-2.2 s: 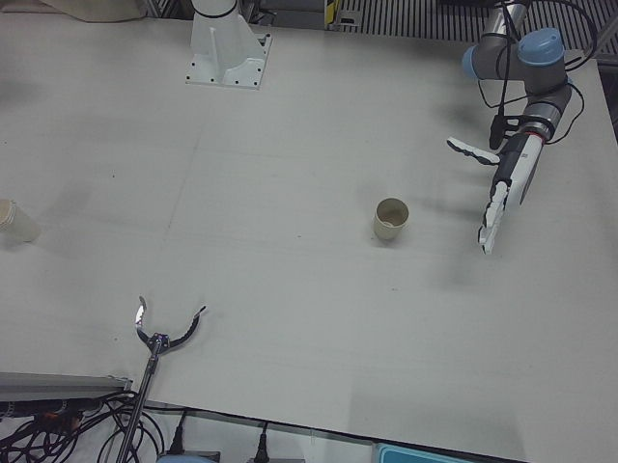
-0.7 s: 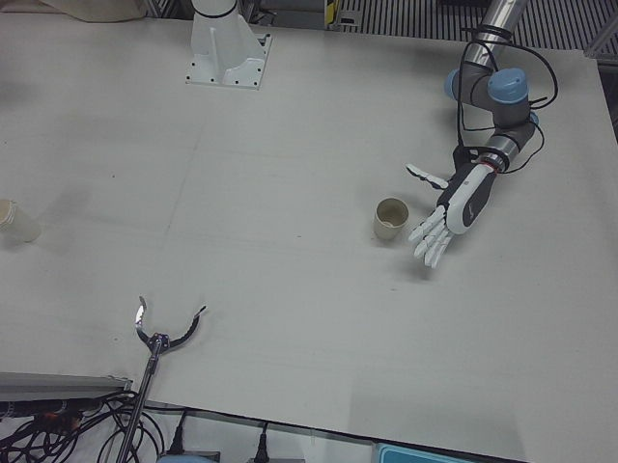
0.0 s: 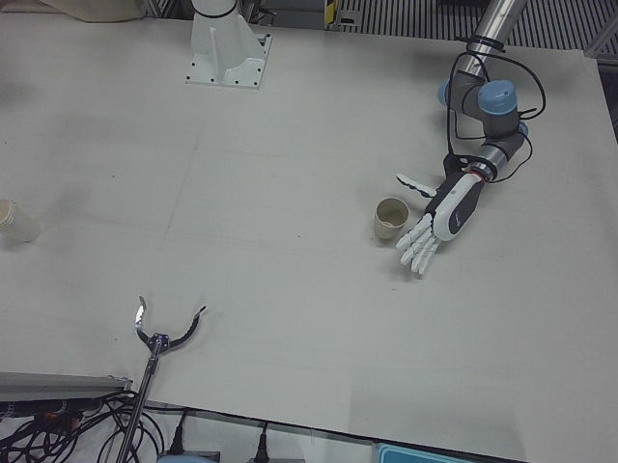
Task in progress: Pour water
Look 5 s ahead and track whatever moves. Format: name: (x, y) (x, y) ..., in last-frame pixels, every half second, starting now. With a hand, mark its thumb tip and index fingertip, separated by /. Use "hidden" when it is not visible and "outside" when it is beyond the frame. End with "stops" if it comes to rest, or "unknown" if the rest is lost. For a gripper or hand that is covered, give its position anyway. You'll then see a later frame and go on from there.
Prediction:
beige paper cup: (390, 218) (389, 218) (388, 218) (391, 213) (393, 208) (396, 205) (398, 200) (401, 192) (405, 192) stops
left robot hand: outside outside outside outside outside outside outside outside (9, 179)/(0, 233) (14, 186)/(0, 239) (20, 192)/(0, 245)
right robot hand: (397, 176)/(397, 247) (391, 178)/(390, 248) (385, 181)/(383, 249) (380, 188)/(376, 233) (379, 192)/(375, 222) (378, 193)/(376, 217) (378, 191)/(378, 211) (381, 183)/(381, 204) (385, 183)/(385, 204) stops

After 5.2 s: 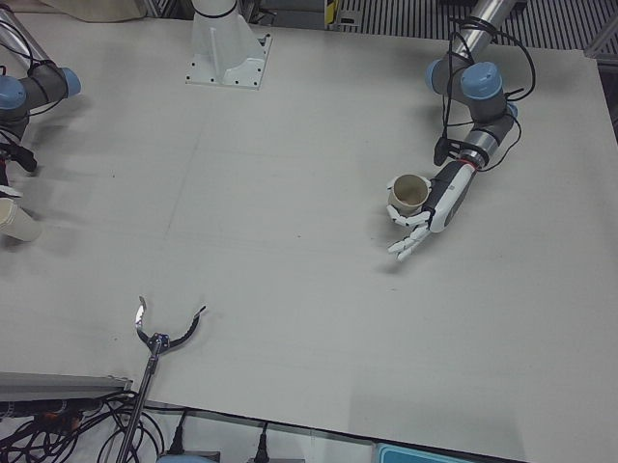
beige paper cup: (408, 195) (408, 195) (408, 195) (408, 195) (403, 193) (381, 184) (339, 175) (260, 164) (214, 153) (184, 143) (156, 133)
stacked cream paper cups: (15, 221) (15, 221) (15, 220) (15, 216) (14, 212) (6, 208) (1, 205) hidden hidden hidden (9, 83)
left robot hand: (22, 195)/(0, 247) (28, 195)/(0, 248) (34, 197)/(1, 247) (33, 204)/(9, 232) (33, 209)/(15, 220) outside outside outside outside outside (32, 93)/(20, 105)
right robot hand: (388, 186)/(388, 206) (388, 186)/(388, 206) (388, 186)/(388, 206) (388, 186)/(388, 206) (383, 184)/(383, 204) (362, 176)/(361, 196) (323, 165)/(319, 186) (249, 153)/(240, 173) (207, 142)/(195, 163) (179, 133)/(166, 155) (153, 124)/(139, 147)

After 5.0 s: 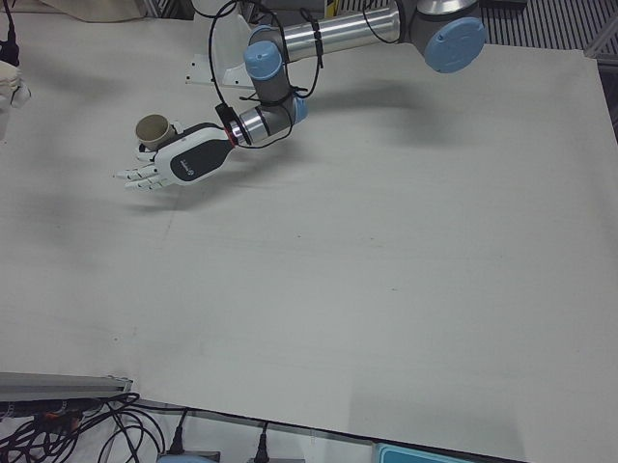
beige paper cup: (156, 133) (155, 131) (153, 130) (204, 151) (284, 184) (364, 218) (409, 236) (428, 243) (447, 250) (453, 252) (455, 253)
stacked cream paper cups: (5, 82) (59, 93) (91, 97) hidden hidden hidden hidden hidden hidden hidden hidden
left robot hand: (28, 93)/(15, 104) (71, 98)/(74, 113) (102, 100)/(108, 118) outside outside outside outside outside outside outside outside
right robot hand: (154, 124)/(139, 148) (152, 123)/(137, 146) (150, 121)/(136, 144) (198, 142)/(186, 165) (272, 176)/(266, 199) (347, 210)/(345, 233) (390, 229)/(390, 252) (408, 236)/(409, 260) (427, 243)/(428, 267) (438, 235)/(451, 278) (448, 222)/(475, 289)

